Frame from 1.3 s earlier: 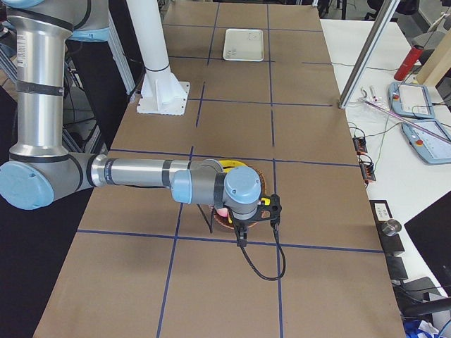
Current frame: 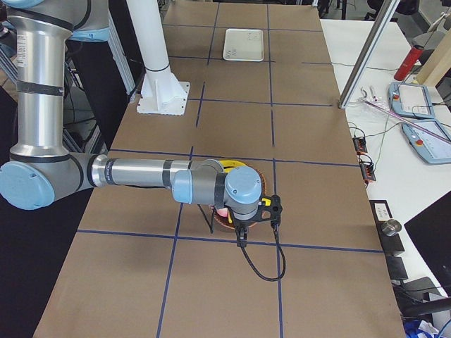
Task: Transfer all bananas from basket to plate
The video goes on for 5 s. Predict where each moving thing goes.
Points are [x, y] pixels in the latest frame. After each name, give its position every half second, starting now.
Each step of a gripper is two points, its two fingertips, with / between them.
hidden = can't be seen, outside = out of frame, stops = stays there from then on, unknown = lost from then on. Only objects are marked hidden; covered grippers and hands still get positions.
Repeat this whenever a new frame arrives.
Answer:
yellow banana: [248, 206] [248, 206] [248, 206] [248, 206] [248, 206] [248, 206] [248, 206] [248, 206] [248, 206] [252, 194] [257, 180]
robot's right gripper: [244, 213]/[243, 239] [249, 205]/[250, 231] [253, 191]/[257, 215] [245, 193]/[252, 214] [240, 192]/[247, 211] [236, 193]/[244, 211] [235, 197]/[243, 214] [235, 199]/[242, 215] [237, 203]/[241, 212] [238, 205]/[241, 214] [240, 196]/[243, 205]

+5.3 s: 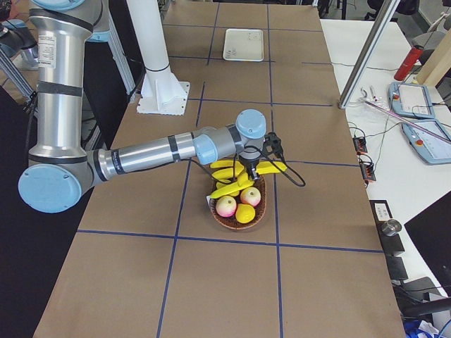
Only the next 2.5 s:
yellow banana: [261, 170] [260, 127] [260, 84] [258, 68] [254, 60] [251, 53]
robot's left gripper: outside outside/[267, 3] [274, 9]/[277, 11] [271, 24]/[276, 23] [266, 34]/[273, 30] [260, 43]/[269, 36]
robot's right gripper: [248, 167]/[251, 176] [260, 113]/[262, 121] [252, 75]/[253, 83] [240, 58]/[242, 66] [235, 50]/[236, 58] [235, 49]/[236, 57]

